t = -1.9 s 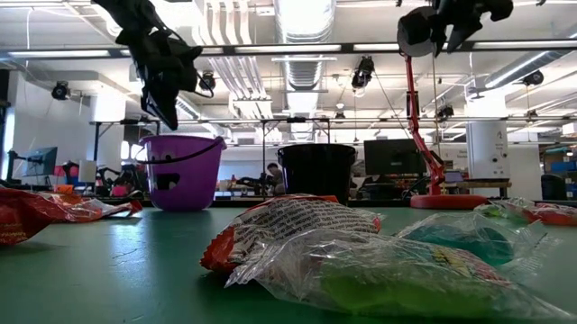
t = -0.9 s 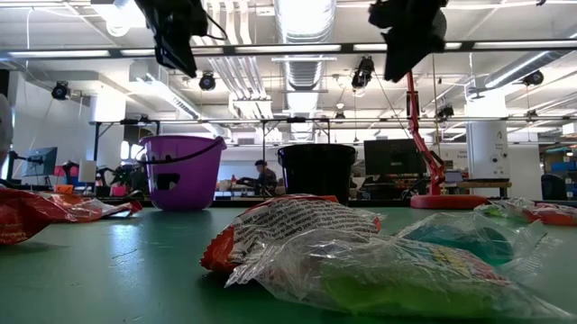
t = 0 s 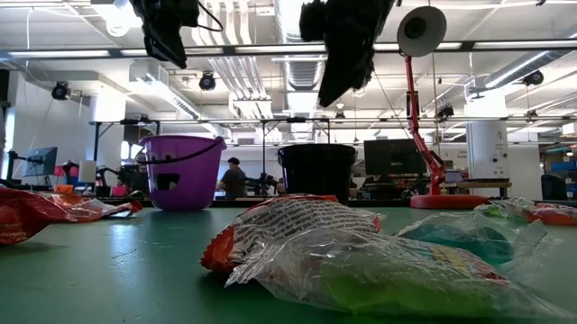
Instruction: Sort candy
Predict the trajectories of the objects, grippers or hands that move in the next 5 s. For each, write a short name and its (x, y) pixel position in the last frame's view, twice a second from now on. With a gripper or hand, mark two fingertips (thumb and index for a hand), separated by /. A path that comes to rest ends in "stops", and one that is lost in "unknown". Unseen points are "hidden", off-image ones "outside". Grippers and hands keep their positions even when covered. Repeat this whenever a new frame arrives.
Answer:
red wrapped candy: hidden hidden hidden hidden hidden hidden hidden (305, 121) (318, 137) hidden hidden
robot's left gripper: (183, 64)/(183, 59) (181, 60)/(181, 54) (181, 59)/(181, 54) (181, 59)/(181, 54) (182, 60)/(182, 54) (182, 60)/(182, 54) (182, 60)/(182, 54) (182, 60)/(182, 55) (182, 60)/(182, 54) (169, 59)/(168, 54) (138, 47)/(135, 39)
robot's right gripper: (321, 101)/(322, 108) (307, 139)/(306, 145) (294, 159)/(292, 164) (299, 198)/(296, 202) (301, 221)/(301, 222) (278, 172)/(278, 172) (272, 115)/(272, 115) (304, 119)/(304, 119) (317, 138)/(317, 138) (312, 131)/(317, 132) (310, 89)/(316, 92)

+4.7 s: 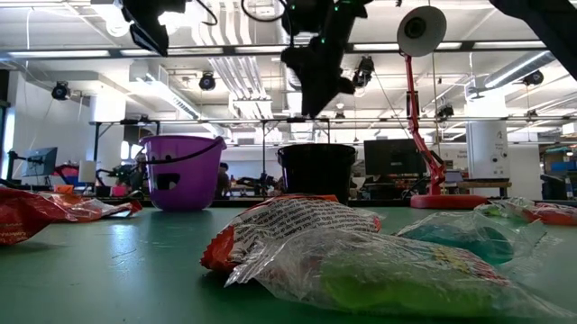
orange wrapped candy: hidden hidden hidden hidden hidden hidden hidden hidden hidden (29, 67) (122, 49)
robot's left gripper: (162, 51)/(161, 44) (110, 57)/(106, 48) (72, 53)/(67, 32) (29, 43)/(6, 17) outside outside outside outside outside outside (135, 43)/(135, 43)
robot's right gripper: (306, 114)/(311, 116) (310, 80)/(316, 83) (331, 77)/(337, 79) (335, 56)/(339, 59) (340, 37)/(343, 42) outside/(363, 6) outside/(364, 4) stops

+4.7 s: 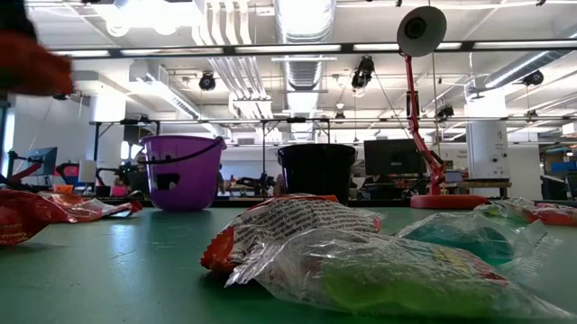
orange wrapped candy: (29, 67) (184, 38) (221, 43) (223, 40) (223, 22) (229, 2) (236, 2) stops
hand on the left: outside outside outside outside (17, 96)/(19, 92) outside outside outside (30, 114)/(45, 108) (25, 118)/(42, 115) (29, 124)/(44, 123)
robot's left gripper: outside (185, 46)/(186, 45) (220, 49)/(220, 49) (225, 52)/(225, 52) (226, 9)/(226, 8) outside outside outside outside outside (237, 0)/outside
robot's right gripper: outside/(366, 2) outside/(365, 2) outside/(366, 3) (324, 13)/(327, 20) outside outside outside outside outside stops

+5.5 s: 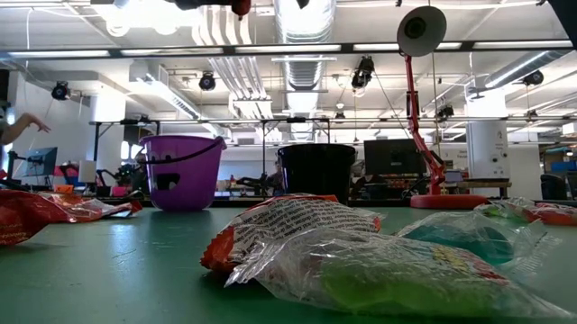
hand on the left: (39, 131)/(50, 131) (25, 131)/(31, 134) (20, 125)/(23, 129) (23, 124)/(28, 128) (22, 124)/(27, 127) (22, 124)/(27, 126) (22, 126)/(27, 123) outside outside outside outside
robot's left gripper: (243, 0)/outside outside outside outside outside outside outside outside outside stops
robot's right gripper: outside outside outside outside outside outside outside outside outside outside/(245, 3) outside

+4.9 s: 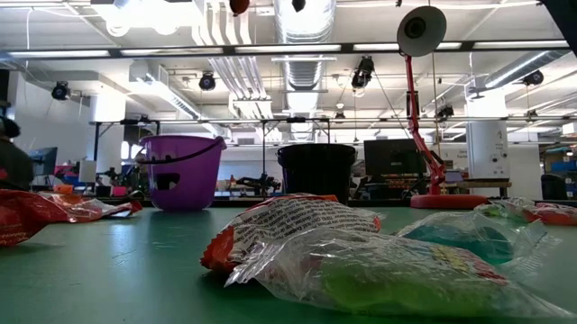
orange wrapped candy: (239, 5) (240, 5) (247, 10) (294, 23) (382, 32) (458, 14) hidden hidden hidden hidden hidden
hand on the left: outside outside outside outside outside (30, 91)/(32, 86) outside outside outside outside (17, 142)/(23, 148)
robot's left gripper: outside outside outside outside (207, 16)/(207, 12) (197, 27)/(197, 23) (202, 25)/(204, 20) (209, 31)/(212, 26) (213, 35)/(216, 29) (203, 38)/(206, 33) (196, 35)/(197, 30)
robot's right gripper: outside/(243, 0) outside outside (280, 24)/(280, 24) (361, 32)/(361, 32) (461, 15)/(461, 16) outside outside outside outside (517, 47)/(531, 52)

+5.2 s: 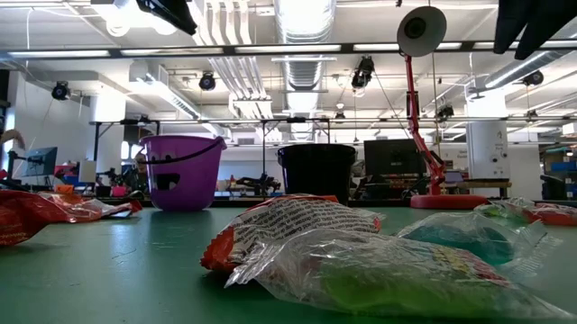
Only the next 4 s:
red wrapped candy: (556, 211) (556, 211) (556, 211) (556, 210) (556, 210) (556, 210) (554, 189) (480, 148) (406, 108)
hand on the left: (17, 142)/(23, 148) (30, 128)/(36, 132) (42, 114)/(50, 116) (41, 116)/(50, 119) (39, 117)/(50, 123) (37, 119)/(50, 126) (22, 132)/(26, 136) stops
robot's left gripper: (193, 32)/(195, 28) (190, 26)/(190, 22) (190, 24)/(189, 21) (188, 25)/(187, 21) (188, 25)/(187, 21) (187, 25)/(187, 22) (185, 23)/(184, 19) (179, 20)/(180, 18) (174, 19)/(177, 20)
robot's right gripper: (501, 54)/(519, 58) (493, 82)/(526, 84) (529, 141)/(575, 140) (539, 180)/outside (543, 210)/outside (557, 222)/(573, 223) (558, 191)/(564, 191) (461, 123)/(465, 123) (395, 107)/(398, 108)

